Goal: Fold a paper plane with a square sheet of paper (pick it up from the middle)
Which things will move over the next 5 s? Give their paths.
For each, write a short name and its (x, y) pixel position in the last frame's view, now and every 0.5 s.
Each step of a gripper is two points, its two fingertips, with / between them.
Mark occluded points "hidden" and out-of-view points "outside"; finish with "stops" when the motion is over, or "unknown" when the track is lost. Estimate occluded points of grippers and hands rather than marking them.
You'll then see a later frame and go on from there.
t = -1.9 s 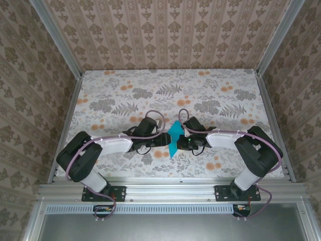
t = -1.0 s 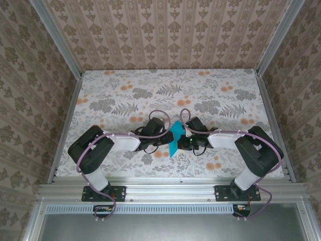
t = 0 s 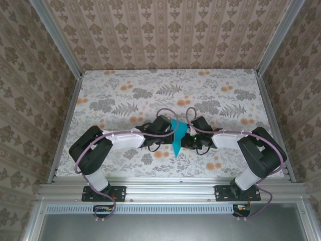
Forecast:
robot's left gripper: (171, 137)/(171, 137) (169, 138)/(170, 138) (169, 138)/(171, 138) (169, 138)/(173, 138) (172, 139)/(174, 139) (172, 140)/(173, 140) (174, 140)/(175, 141) (178, 140)/(179, 140) (179, 140)/(180, 140) stops

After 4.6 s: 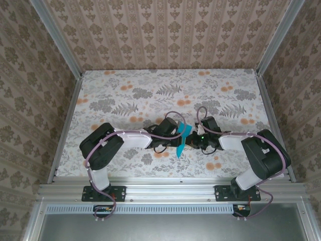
robot's left gripper: (179, 141)/(180, 141) (182, 140)/(183, 140) (183, 141)/(184, 141) (185, 141)/(185, 141) (185, 140)/(186, 140) (186, 140)/(188, 140) (186, 140)/(189, 140) (185, 140)/(188, 141) (185, 141)/(188, 141) (181, 145)/(182, 145) (180, 146)/(181, 146)
robot's right gripper: (185, 143)/(185, 143) (185, 144)/(186, 144) (185, 144)/(185, 144) (186, 143)/(186, 143) (188, 141)/(188, 141) (192, 135)/(193, 135) stops

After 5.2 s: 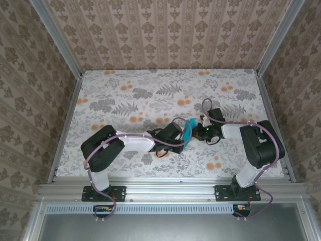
robot's left gripper: (181, 146)/(181, 147) (182, 147)/(183, 147) (183, 148)/(184, 148) (183, 148)/(184, 148) (182, 147)/(182, 148) (180, 148)/(180, 148) (178, 151)/(178, 152) (176, 155)/(177, 155) (179, 149)/(180, 150) stops

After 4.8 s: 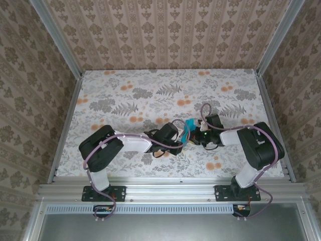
robot's right gripper: (186, 139)/(186, 139) (184, 136)/(185, 137) (181, 134)/(182, 135) (181, 133)/(182, 134) (187, 128)/(188, 129) (190, 123)/(191, 125) (186, 122)/(187, 122) (180, 132)/(181, 132) (180, 131)/(181, 131) (181, 127)/(182, 128) (184, 121)/(185, 122)

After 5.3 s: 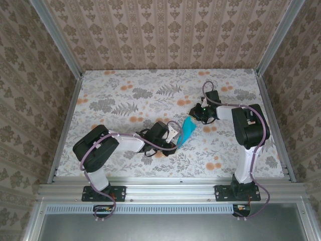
turquoise paper plane: (187, 132) (186, 133) (183, 137) (183, 137) (182, 137) (182, 136) (181, 136) (180, 136) (179, 135) (179, 134) (181, 133)
robot's left gripper: (175, 150)/(175, 150) (175, 151)/(175, 151) (176, 145)/(180, 148) (175, 143)/(181, 147) (176, 143)/(176, 143) (172, 143)/(173, 143) (173, 142)/(173, 142) (172, 143)/(172, 143) (171, 142)/(172, 142) (171, 140)/(172, 141) (170, 138)/(174, 139)
robot's right gripper: (189, 115)/(190, 115) (192, 112)/(194, 113) (194, 124)/(198, 127) (194, 132)/(200, 136) (191, 135)/(196, 139) (182, 139)/(188, 144) (178, 140)/(183, 145) (176, 141)/(180, 145) (175, 141)/(178, 143) (175, 141)/(176, 142) (182, 137)/(183, 137)

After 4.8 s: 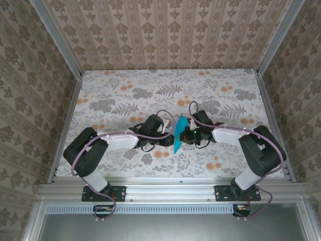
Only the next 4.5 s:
turquoise paper plane: (180, 132) (183, 134) (182, 137) (178, 138) stops
robot's left gripper: (170, 139)/(173, 140) (166, 139)/(171, 140) (165, 139)/(171, 140) (165, 140)/(171, 141) (164, 140)/(171, 141) (157, 136)/(167, 139) (133, 117)/(149, 122) (105, 117)/(123, 118) (95, 119)/(113, 119) (99, 115)/(116, 115)
robot's right gripper: (179, 140)/(179, 140) (185, 141)/(186, 141) (183, 145)/(185, 145) (180, 146)/(182, 146) (179, 146)/(183, 145) (178, 138)/(184, 136) (192, 126)/(205, 123) (215, 114)/(232, 115) (219, 111)/(236, 113) (215, 110)/(232, 111)

